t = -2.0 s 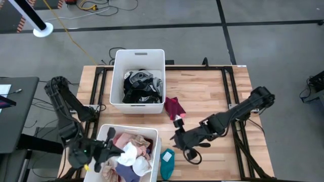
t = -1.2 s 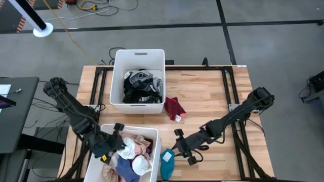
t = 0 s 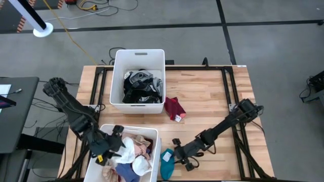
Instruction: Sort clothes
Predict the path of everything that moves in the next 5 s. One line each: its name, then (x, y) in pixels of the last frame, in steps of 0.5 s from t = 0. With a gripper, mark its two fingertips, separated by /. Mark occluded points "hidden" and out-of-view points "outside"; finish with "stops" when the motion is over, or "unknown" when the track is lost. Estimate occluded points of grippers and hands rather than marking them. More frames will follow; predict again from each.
teal sock: (167, 164) (169, 160) (171, 157) (173, 154) (173, 147) (172, 139) (168, 140) (159, 142) (153, 142) (148, 146) (142, 150)
robot's left gripper: (125, 148)/(121, 156) (127, 149)/(122, 157) (130, 148)/(125, 157) (130, 148)/(126, 156) (132, 149)/(127, 157) (137, 141)/(133, 150) (141, 135)/(140, 144) (145, 137)/(144, 146) (150, 135)/(150, 144) (149, 143)/(149, 144) (139, 147)/(139, 148)
robot's right gripper: (173, 164)/(171, 158) (173, 158)/(172, 156) (174, 156)/(174, 156) (177, 148)/(177, 148) (179, 140)/(179, 140) (180, 132)/(180, 132) (178, 134)/(178, 134) (167, 136)/(167, 136) (157, 135)/(157, 135) (157, 135)/(157, 135) (158, 134)/(157, 128)

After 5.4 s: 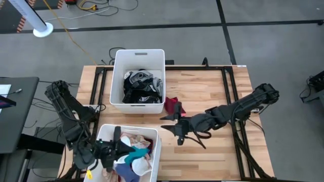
teal sock: (137, 154) (136, 159) (139, 158) (140, 159) (140, 160) (140, 161) stops
maroon sock with pink trim: (175, 108) (175, 108) (175, 108) (175, 108) (175, 108) (175, 108) (173, 108) (172, 110) (172, 115) (177, 124) (182, 131)
maroon sock with red trim: (174, 109) (174, 109) (174, 109) (174, 109) (174, 109) (174, 109) (172, 109) (172, 111) (174, 116) (179, 125) (185, 132)
robot's left gripper: (135, 151)/(135, 151) (138, 154)/(138, 154) (142, 154)/(142, 154) (139, 156)/(139, 157) (140, 159)/(138, 161) (142, 157)/(137, 163) (139, 157)/(134, 165) (135, 157)/(130, 165) stops
robot's right gripper: (161, 126)/(160, 118) (168, 122)/(168, 115) (178, 118)/(178, 112) (181, 114)/(181, 109) (179, 111)/(180, 106) (177, 111)/(179, 105) (175, 114)/(176, 107) (174, 115)/(174, 114) (177, 117)/(177, 117) (182, 122)/(182, 122) (190, 137)/(189, 132)

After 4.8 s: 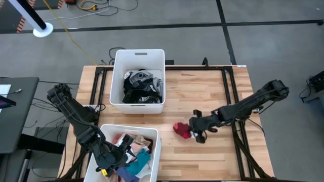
maroon sock with pink trim: (182, 130) (182, 133) (181, 134) (179, 134) (176, 136) (172, 137) (168, 141) (161, 144) (156, 145) (152, 145) (136, 151)
robot's left gripper: (135, 157)/(130, 165) (135, 157)/(130, 165) (135, 157)/(130, 165) (135, 157)/(130, 165) (136, 158)/(131, 166) (143, 146)/(140, 154) (148, 140)/(147, 148) (151, 143)/(150, 152) (150, 145)/(149, 150) (147, 147)/(147, 147) (126, 149)/(126, 149)
robot's right gripper: (188, 131)/(188, 129) (186, 143)/(185, 134) (178, 141)/(177, 134) (176, 138)/(176, 136) (174, 140)/(174, 139) (173, 140)/(173, 140) (173, 146)/(173, 145) (160, 150)/(160, 149) (158, 150)/(158, 150) (157, 145)/(156, 145) (161, 140)/(158, 131)

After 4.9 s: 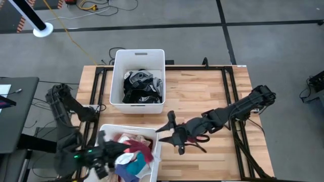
maroon sock with pink trim: (138, 149) (128, 161) (123, 169) (122, 175) (127, 178) stops
maroon sock with red trim: (187, 135) (187, 135) (187, 135) (187, 135) (187, 135) (187, 135) (187, 135) (187, 134) (185, 133) (178, 135) (174, 138)
robot's left gripper: (131, 148)/(132, 148) (120, 158)/(120, 158) outside outside (127, 180)/(127, 180) (130, 180)/(129, 181) (133, 174)/(128, 181) (134, 173)/(128, 180) (133, 166)/(127, 174) (137, 157)/(131, 165) (138, 152)/(133, 160)
robot's right gripper: (159, 141)/(156, 132) (167, 142)/(164, 133) (168, 143)/(166, 133) (175, 140)/(173, 131) (186, 139)/(186, 130) (190, 137)/(190, 129) (188, 138)/(188, 130) (189, 136)/(189, 130) (187, 134)/(188, 134) (180, 137)/(180, 137) (178, 139)/(178, 138)

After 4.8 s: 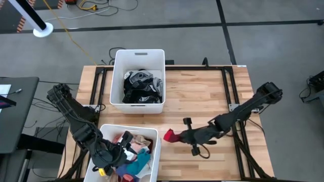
maroon sock with red trim: (174, 137) (173, 139) (161, 146) (155, 150) (150, 153) (149, 153) (143, 158) (128, 167) (120, 169) (115, 170) (116, 168)
robot's left gripper: (137, 154)/(132, 162) (141, 142)/(138, 150) (146, 140)/(145, 147) (146, 150)/(145, 157) (149, 149)/(148, 156) (147, 159)/(147, 159) (140, 162)/(140, 163) (123, 164)/(123, 164) (113, 166)/(113, 166) (112, 166)/(112, 167) (115, 166)/(115, 166)
robot's right gripper: (177, 139)/(177, 139) (176, 142)/(176, 142) (165, 149)/(165, 149) (156, 152)/(156, 152) (155, 151)/(155, 151) (155, 150)/(155, 150) (158, 149)/(154, 143) (160, 148)/(155, 140) (161, 148)/(156, 139) (163, 148)/(158, 139) (164, 149)/(160, 140)

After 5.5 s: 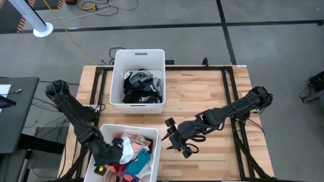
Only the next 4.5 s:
robot's left gripper: (119, 164)/(119, 164) (120, 160)/(120, 160) (122, 157)/(120, 162) (121, 161)/(116, 169) (125, 152)/(119, 161) (121, 135)/(116, 144) (109, 111)/(107, 120) (107, 107)/(104, 115) (107, 104)/(104, 112) (104, 108)/(100, 116)
robot's right gripper: (167, 149)/(162, 140) (169, 150)/(164, 141) (170, 149)/(166, 141) (172, 149)/(167, 141) (175, 146)/(171, 137) (187, 135)/(183, 125) (201, 128)/(197, 118) (207, 123)/(204, 116) (210, 122)/(208, 116) (212, 119)/(210, 113)

